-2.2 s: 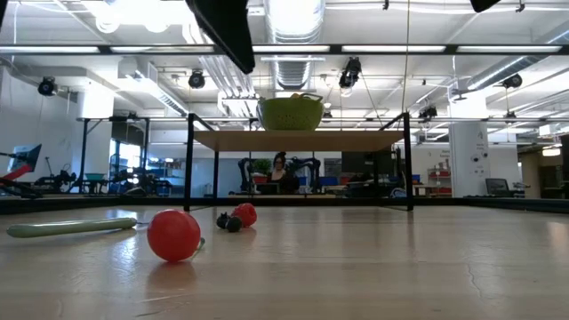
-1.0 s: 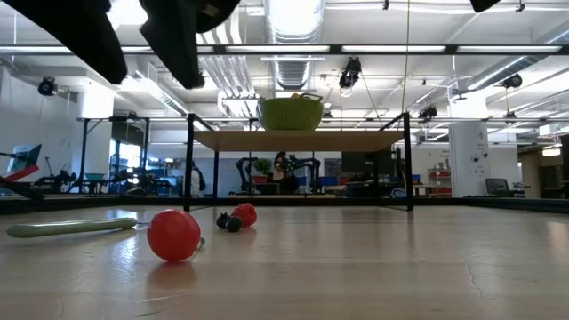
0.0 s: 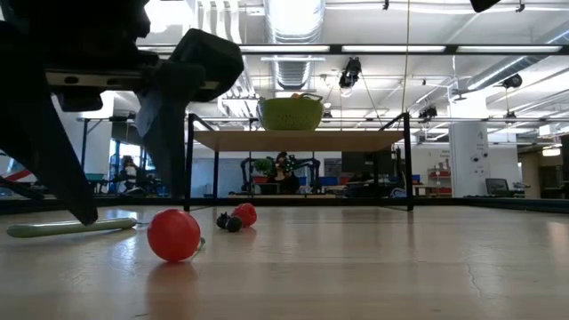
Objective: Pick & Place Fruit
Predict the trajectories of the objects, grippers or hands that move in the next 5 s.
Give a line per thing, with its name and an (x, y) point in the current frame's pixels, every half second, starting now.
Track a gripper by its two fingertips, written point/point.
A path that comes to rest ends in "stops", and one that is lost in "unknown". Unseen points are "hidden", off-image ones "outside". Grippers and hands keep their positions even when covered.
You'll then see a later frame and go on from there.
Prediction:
red cherry with stem: (173, 236) (173, 236) (173, 236) (173, 236) (171, 235) (167, 235) (183, 219) (220, 152) (269, 48) (290, 4) (292, 10)
robot's left gripper: (174, 197)/(78, 223) (185, 210)/(87, 242) (204, 214)/(121, 250) (208, 235)/(117, 279) (200, 250)/(135, 283) (195, 254)/(139, 281) (193, 239)/(139, 262) (243, 162)/(206, 172) (297, 32)/(281, 28) outside (299, 5)/(302, 2)

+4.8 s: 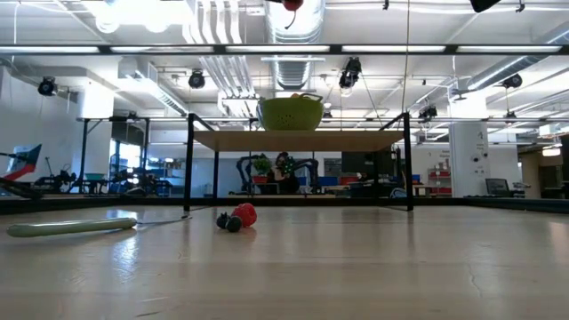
red cherry with stem: (293, 1) (289, 26) (281, 54) (273, 71) (273, 74) (276, 84) (279, 94) (280, 96) hidden hidden hidden
robot's left gripper: outside (295, 19)/(299, 17) (284, 51)/(290, 52) (271, 68)/(278, 70) (273, 67)/(280, 67) (278, 83)/(284, 81) (282, 89)/(288, 87) (280, 88)/(291, 85) (289, 77)/(298, 72) (296, 60)/(303, 53) (297, 56)/(299, 46)

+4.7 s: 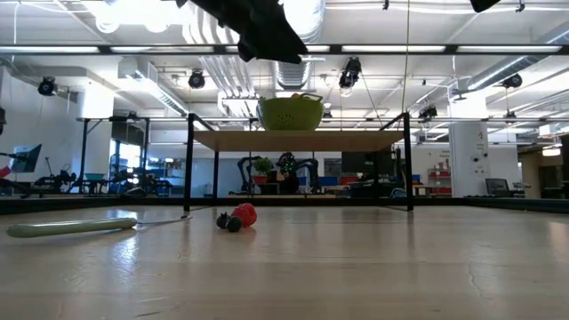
robot's left gripper: (301, 56)/(307, 47) (286, 64)/(287, 54) (258, 105)/(252, 99) (245, 136)/(236, 131) (244, 142)/(236, 140) (237, 162)/(229, 163) (245, 181)/(238, 186) (253, 203)/(247, 213) (255, 220)/(250, 232) (254, 224)/(251, 233) (254, 225)/(251, 232)

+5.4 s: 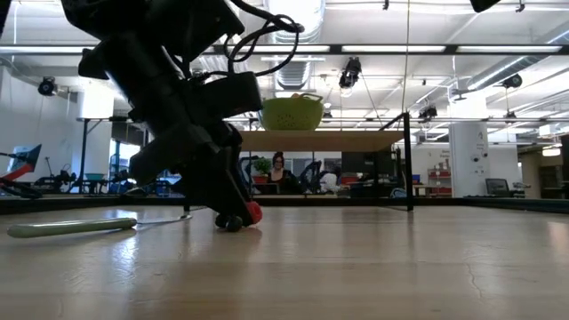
red raspberry: (250, 213) (284, 181) (322, 129) (338, 78) (323, 61) (299, 73) (288, 84) hidden hidden hidden hidden
robot's left gripper: (260, 220)/(258, 226) (292, 186)/(292, 190) (329, 135)/(334, 135) (352, 71)/(357, 69) (325, 51)/(330, 50) (299, 73)/(304, 74) (284, 84)/(290, 85) (279, 89)/(284, 91) (278, 92)/(284, 95) (277, 90)/(285, 93) (285, 77)/(292, 79)

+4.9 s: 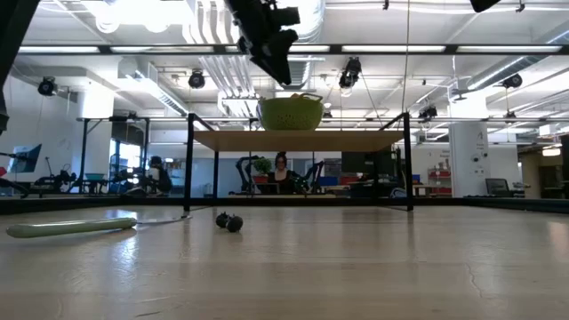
dark blueberry: (223, 220) (223, 220) (223, 220) (223, 220) (223, 220) (223, 220) (223, 220) (223, 220) (223, 220) (227, 219) (269, 177)
robot's left gripper: (282, 79)/(290, 81) (290, 76)/(294, 75) (275, 100)/(273, 100) (245, 169)/(239, 172) (240, 200)/(229, 201) (238, 221)/(228, 225) (239, 228)/(230, 233) (236, 232)/(230, 235) (234, 233)/(231, 235) (236, 231)/(233, 233) (275, 191)/(274, 190)

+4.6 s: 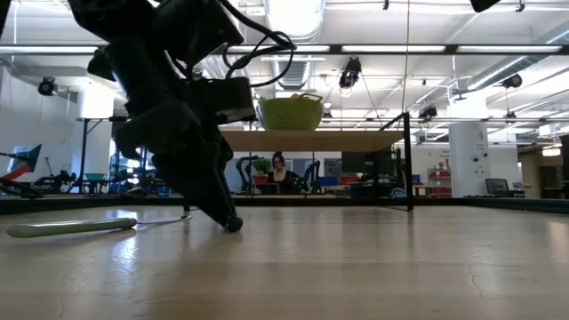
dark blueberry: (228, 219) (280, 166) (331, 101) (350, 45) (330, 49) (305, 77) (292, 87) hidden hidden hidden hidden
robot's left gripper: (241, 227)/(238, 229) (285, 180)/(285, 178) (344, 101)/(347, 96) (360, 33)/(363, 28) (331, 48)/(335, 46) (305, 76)/(309, 75) (289, 86)/(293, 86) (286, 88)/(290, 88) (283, 89)/(291, 90) (290, 79)/(297, 79) (293, 77)/(298, 76)

